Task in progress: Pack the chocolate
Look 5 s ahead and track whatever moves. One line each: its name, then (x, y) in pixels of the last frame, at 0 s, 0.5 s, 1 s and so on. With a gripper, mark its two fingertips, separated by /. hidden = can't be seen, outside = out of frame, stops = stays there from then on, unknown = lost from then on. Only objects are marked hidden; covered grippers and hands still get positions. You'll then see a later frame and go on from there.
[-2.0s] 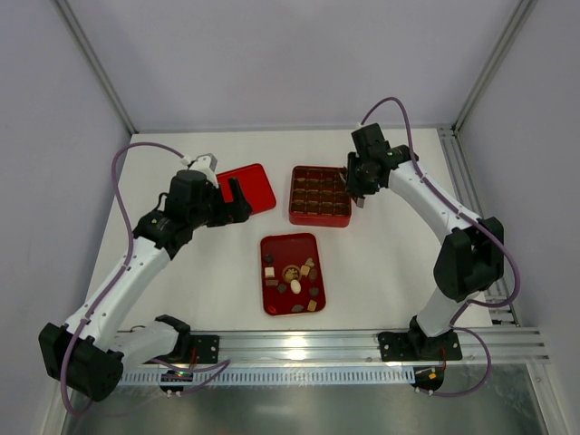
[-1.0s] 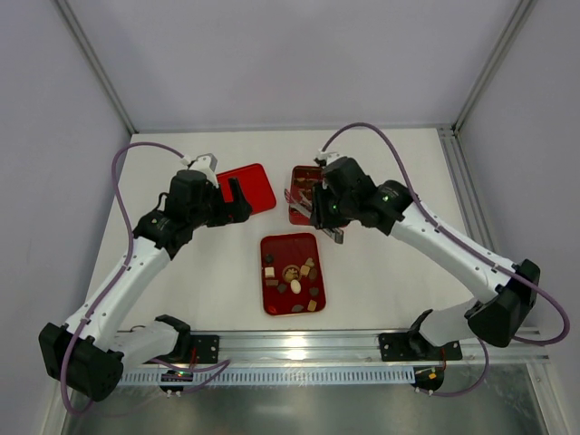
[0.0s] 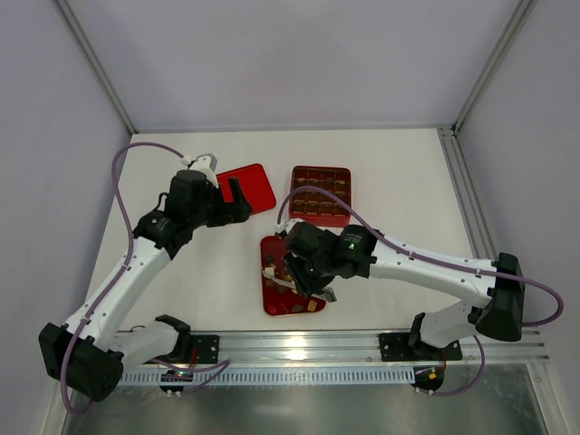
metal tongs: (299, 284) (301, 292) (302, 290) (311, 269) (319, 217) (317, 193) (316, 195) stops
brown rectangular chocolate: (272, 283) (272, 283) (273, 280) (282, 255) (298, 200) (300, 176) (299, 180) (300, 186) stops
robot's right gripper: (300, 291)/(309, 284) (300, 299)/(309, 291) (302, 298)/(307, 292) (310, 280)/(316, 276) (322, 208)/(329, 206) (316, 197)/(323, 196) (313, 199)/(320, 198) (313, 202)/(321, 201) (312, 202)/(323, 200) stops

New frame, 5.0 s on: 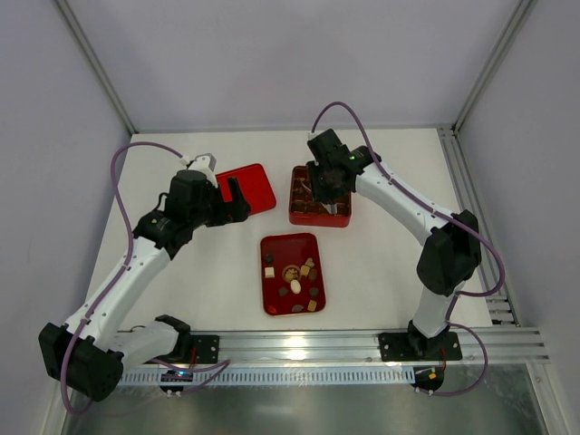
metal tongs: (319, 198) (317, 226) (315, 262) (316, 282) (316, 286) (315, 287) (315, 288) (316, 283) (318, 278) (321, 256) (326, 230)
caramel-coloured chocolate: (289, 276) (289, 276) (289, 276) (289, 276) (289, 276) (289, 276) (289, 276) (291, 270) (294, 263) (296, 238) (302, 210)
robot's right gripper: (315, 200)/(326, 198) (319, 200)/(330, 198) (312, 266)/(322, 261) (315, 289)/(325, 283) (313, 291)/(322, 285) (312, 292)/(322, 286) (313, 291)/(320, 286) (314, 286)/(321, 282) (316, 281)/(323, 277) (316, 265)/(323, 262) (325, 232)/(333, 231)

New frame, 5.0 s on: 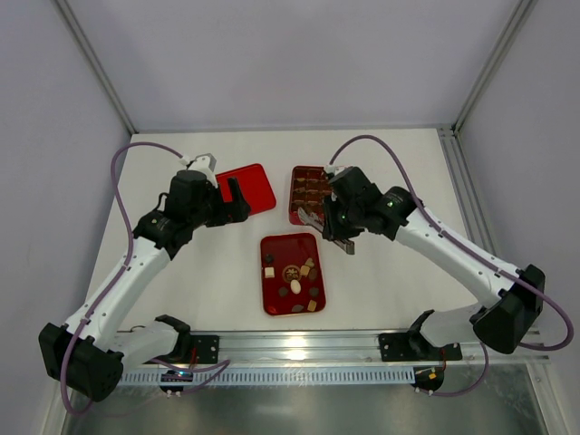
metal tongs: (326, 231) (331, 204) (332, 199) (332, 199) (332, 199) (325, 247) (321, 283) (315, 296) (313, 301) stops
caramel-coloured chocolate: (302, 211) (314, 186) stops
robot's right gripper: (325, 235)/(333, 233) (328, 208)/(335, 207) (329, 203)/(336, 202) (328, 203)/(337, 202) (328, 202)/(337, 201) (318, 254)/(327, 250) (316, 292)/(325, 286) (312, 303)/(321, 296) stops

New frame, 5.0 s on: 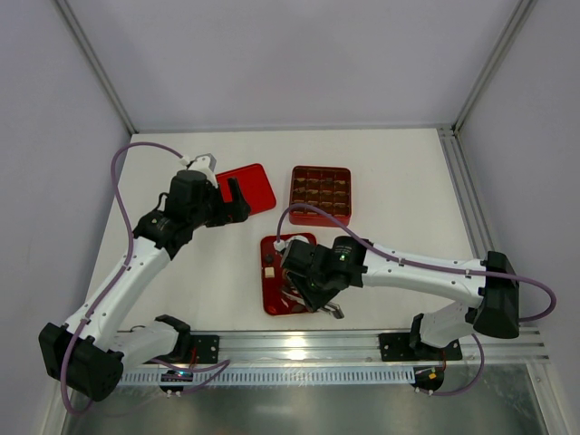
metal tongs: (313, 304) (312, 299) (313, 292) (322, 255) (336, 201) (343, 192) (342, 196) (343, 199) (358, 188) (396, 171) (394, 186)
dark chocolate piece: (285, 290) (285, 287) (287, 278) (295, 237) (316, 181) (329, 178) (329, 183) (327, 188) stops
robot's right gripper: (309, 307)/(318, 300) (309, 303)/(316, 297) (310, 294)/(317, 289) (319, 259)/(326, 256) (334, 201)/(341, 200) (339, 193)/(346, 193) (339, 201)/(347, 200) (337, 202)/(348, 201) (357, 189)/(369, 190) (391, 177)/(402, 181) (388, 190)/(400, 195)

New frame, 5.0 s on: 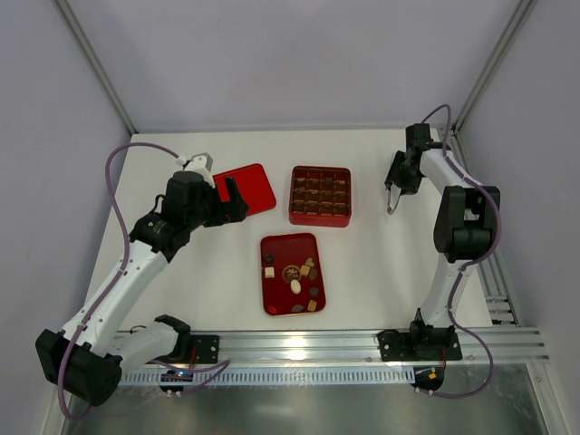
red box lid: (244, 192) (244, 192) (244, 192) (244, 192) (244, 192) (246, 192) (246, 189) (246, 190) (244, 187) (242, 182) (245, 178)
robot's left gripper: (216, 211)/(247, 206) (217, 212)/(248, 207) (218, 214)/(249, 209) (200, 205)/(227, 193) (205, 205)/(222, 197) (217, 195)/(217, 195) (219, 196)/(219, 195) (218, 196)/(219, 196) (214, 195)/(214, 194) stops
robot's right gripper: (388, 189)/(401, 194) (382, 202)/(402, 210) (380, 208)/(406, 218) (361, 180)/(388, 187) (307, 161)/(332, 163) (284, 155)/(308, 156) (270, 166)/(291, 165) (255, 175)/(275, 172) (255, 177)/(275, 173) (248, 174)/(263, 176) (253, 180)/(255, 181)

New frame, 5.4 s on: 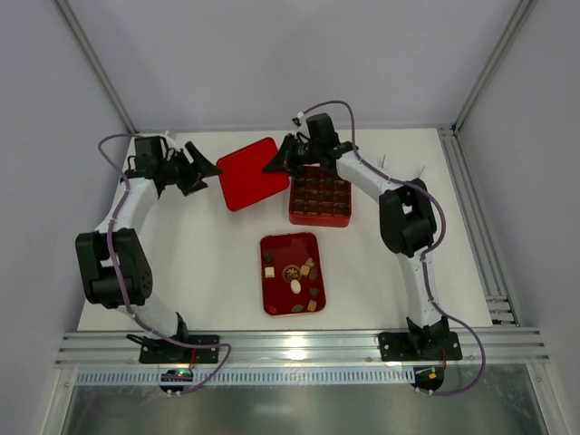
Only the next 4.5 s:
red box lid: (253, 174) (277, 166) (285, 164) (286, 166) (291, 164) (298, 161) (297, 152) (308, 160) (323, 175) (324, 177)
robot's left gripper: (209, 185)/(222, 172) (251, 171)/(278, 182) (277, 183)/(296, 206) (283, 176)/(295, 196) (289, 178)/(290, 180) (297, 171)/(298, 172) (290, 154)/(292, 155) (312, 165)/(313, 164) (319, 172)/(320, 172) (319, 174)/(320, 173)
robot's right gripper: (264, 172)/(265, 173) (293, 157)/(295, 159) (294, 164)/(296, 165) (296, 162)/(297, 163) (298, 169)/(299, 170) (306, 145)/(323, 164) (357, 128)/(370, 150) (350, 155)/(368, 170) (342, 173)/(363, 186) (339, 180)/(359, 193)

